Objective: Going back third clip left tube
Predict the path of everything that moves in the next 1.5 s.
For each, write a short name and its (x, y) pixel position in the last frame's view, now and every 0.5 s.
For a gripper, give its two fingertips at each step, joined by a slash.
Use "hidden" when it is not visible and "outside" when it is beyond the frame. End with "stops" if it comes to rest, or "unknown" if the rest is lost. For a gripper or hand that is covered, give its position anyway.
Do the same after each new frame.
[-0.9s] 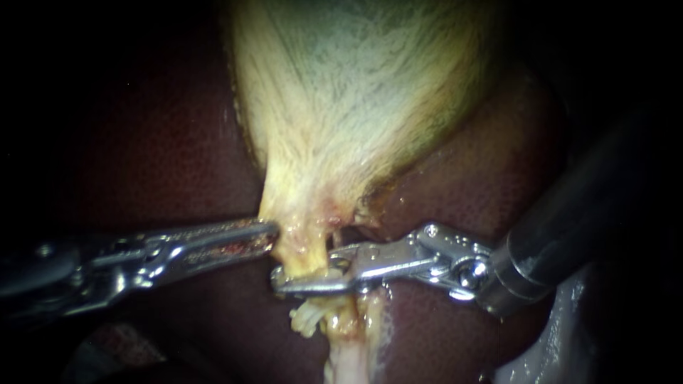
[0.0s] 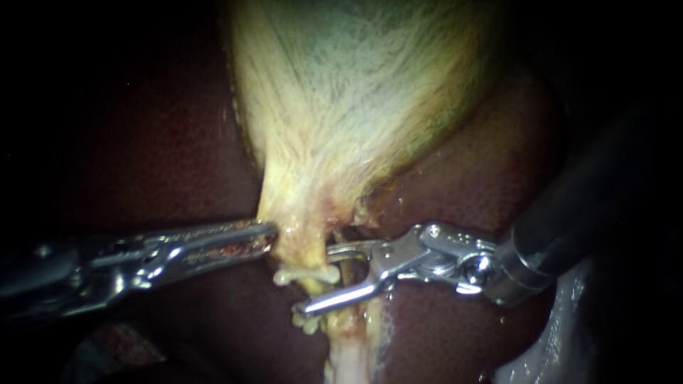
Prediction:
white surgical clip: (306, 275) (306, 276) (310, 273) (329, 267)
left gripper: (276, 228)/(272, 243) (274, 227)/(270, 243) (280, 222)/(276, 238) (309, 217)/(304, 229)
right gripper: (300, 256)/(298, 310) (338, 243)/(347, 300) (390, 217)/(400, 276) (413, 209)/(422, 270)

